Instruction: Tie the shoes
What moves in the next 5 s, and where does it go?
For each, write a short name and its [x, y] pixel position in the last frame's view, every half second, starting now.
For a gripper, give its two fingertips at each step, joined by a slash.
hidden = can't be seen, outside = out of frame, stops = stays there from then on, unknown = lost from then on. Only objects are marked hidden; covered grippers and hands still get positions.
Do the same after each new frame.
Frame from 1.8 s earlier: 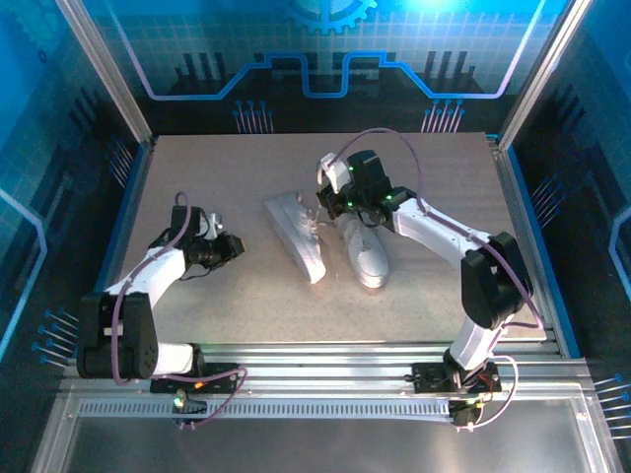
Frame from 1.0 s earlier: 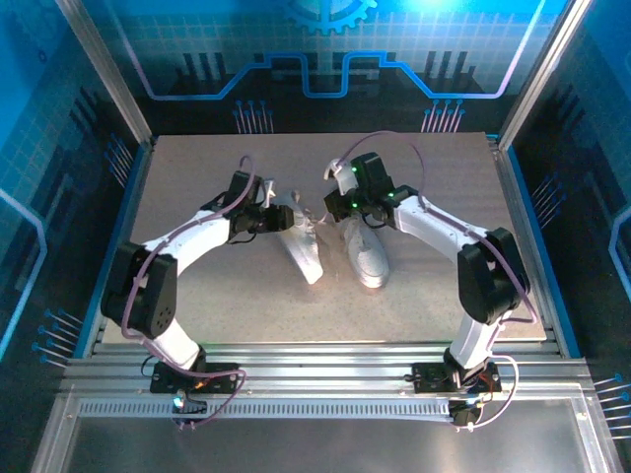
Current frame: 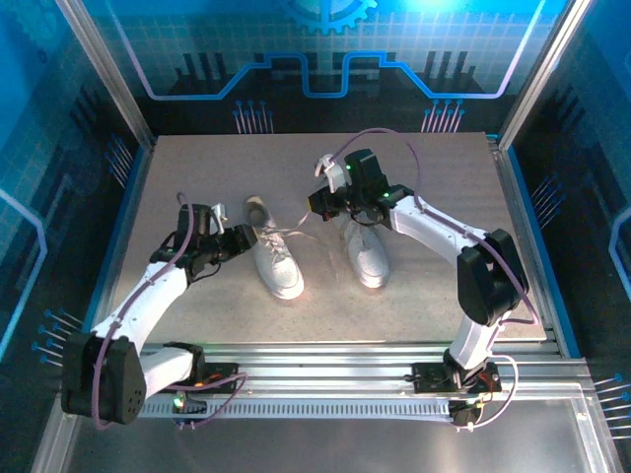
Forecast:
robot's left gripper: [241, 244]/[254, 236] [255, 241]/[265, 234] [251, 232]/[251, 232] [250, 239]/[251, 239] [235, 241]/[236, 241] [229, 241]/[236, 237] [228, 244]/[237, 239] [233, 247]/[244, 243] [244, 252]/[255, 250] [257, 256]/[270, 255] [241, 241]/[260, 243]
robot's right gripper: [308, 202]/[308, 202] [306, 198]/[306, 198] [310, 198]/[310, 198] [321, 197]/[321, 197] [323, 196]/[323, 196] [311, 205]/[323, 197] [345, 219]/[364, 212] [372, 212]/[392, 207] [328, 271]/[343, 261] [326, 278]/[339, 269] [330, 265]/[330, 265]

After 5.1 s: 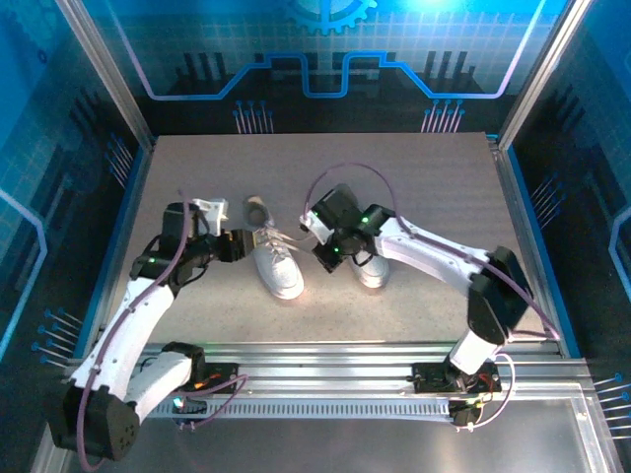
white shoelace: [281, 239] [275, 245] [271, 247] [270, 248] [269, 251] [268, 247] [270, 247] [271, 245] stops
robot's left gripper: [233, 236]/[252, 237] [230, 254]/[241, 242] [249, 263]/[257, 252] [262, 264]/[262, 264] [248, 234]/[248, 234] [253, 224]/[254, 224] [259, 223]/[259, 223] [252, 228]/[265, 235] [253, 229]/[266, 235] [261, 232]/[261, 232] [255, 216]/[255, 216]
robot's right gripper: [323, 256]/[323, 256] [272, 280]/[272, 280] [268, 290]/[268, 290] [269, 291]/[269, 291] [284, 299]/[288, 282] [274, 245]/[280, 227] [258, 226]/[262, 215] [259, 213]/[259, 213] [259, 214]/[259, 214] [260, 214]/[260, 214] [261, 223]/[265, 212]

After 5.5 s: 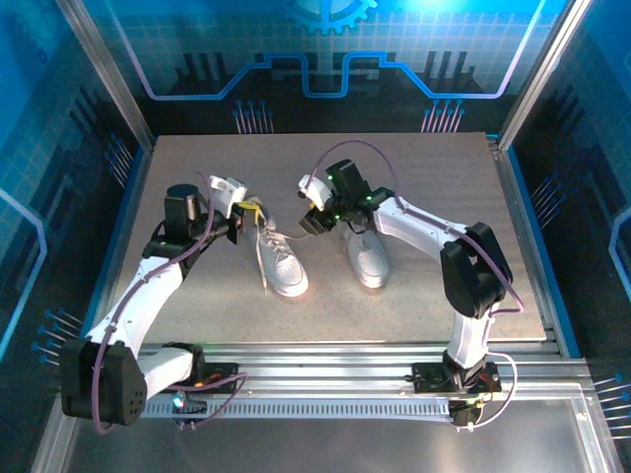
robot's left gripper: [258, 208]/[258, 208] [261, 214]/[261, 214] [261, 216]/[261, 216] [261, 216]/[261, 216] [261, 226]/[261, 226] [261, 216]/[261, 216] [262, 208]/[262, 208] [256, 203]/[262, 208] [230, 205]/[240, 208] [252, 218]/[259, 223] [258, 225]/[258, 226]
robot's right gripper: [303, 222]/[312, 208] [326, 228]/[332, 209] [327, 214]/[327, 214] [297, 173]/[297, 173] [240, 214]/[243, 203] [288, 203]/[294, 188] [258, 222]/[260, 200] [256, 215]/[256, 215] [266, 220]/[266, 220] stops

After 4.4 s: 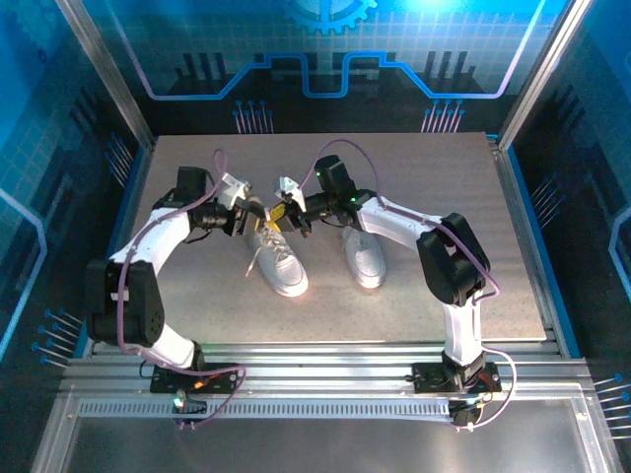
white shoelace: [265, 237] [265, 237] [262, 232] [259, 233] [266, 236] [278, 245] [278, 249] [277, 249] [275, 247] stops
robot's left gripper: [251, 217]/[258, 221] [257, 225]/[259, 226] [244, 212]/[244, 212] [225, 223]/[225, 223] [265, 261]/[266, 261] [290, 239]/[298, 249] [240, 206]/[252, 210] [251, 205]/[258, 207] [247, 209]/[248, 209] [233, 211]/[233, 211] [230, 218]/[230, 218]
robot's right gripper: [268, 223]/[268, 223] [269, 224]/[269, 224] [269, 223]/[269, 223] [269, 215]/[269, 215] [264, 207]/[264, 207] [262, 210]/[262, 210] [265, 219]/[265, 219] [256, 224]/[256, 224] [256, 227]/[258, 214] [264, 215]/[269, 207] [265, 225]/[270, 220]

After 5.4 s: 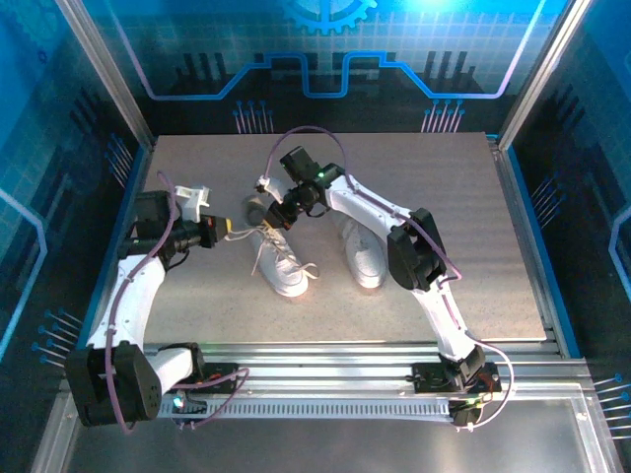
robot's left gripper: [229, 223]/[229, 223] [224, 227]/[224, 227] [225, 232]/[225, 232] [217, 223]/[228, 225] [264, 238]/[268, 247] [271, 244]/[272, 252] [271, 236]/[272, 244] [272, 236]/[272, 238] [266, 232]/[266, 232] [262, 224]/[262, 225] [263, 222]/[264, 225]
robot's right gripper: [266, 224]/[266, 224] [271, 224]/[271, 224] [273, 212]/[273, 212] [273, 215]/[273, 215] [278, 219]/[278, 219] stops

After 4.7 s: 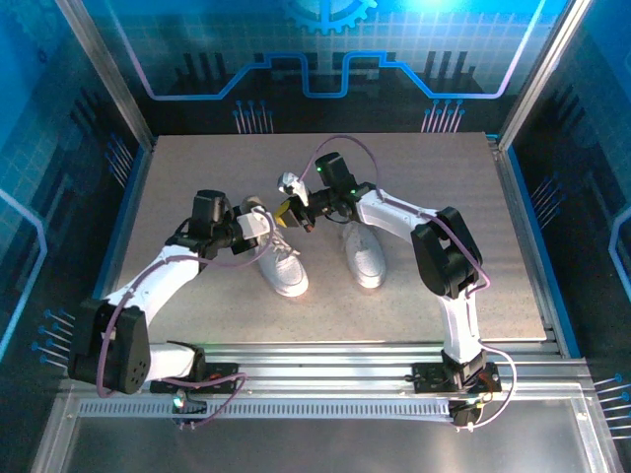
robot's left gripper: [262, 224]/[263, 224] [262, 219]/[265, 227] [261, 217]/[265, 227] [265, 218]/[267, 224] [266, 223]/[267, 223] [266, 222]/[266, 223] [266, 222]/[266, 223] [265, 222]/[265, 222] [265, 221]/[266, 223] [258, 214]/[263, 228] [235, 223]/[244, 239]
robot's right gripper: [275, 219]/[275, 219] [275, 223]/[275, 223] [274, 224]/[274, 224] [271, 227]/[271, 227] [272, 237]/[271, 226] [273, 214]/[275, 207] [270, 226]/[272, 220] [270, 226]/[270, 226] [272, 224]/[272, 224] stops

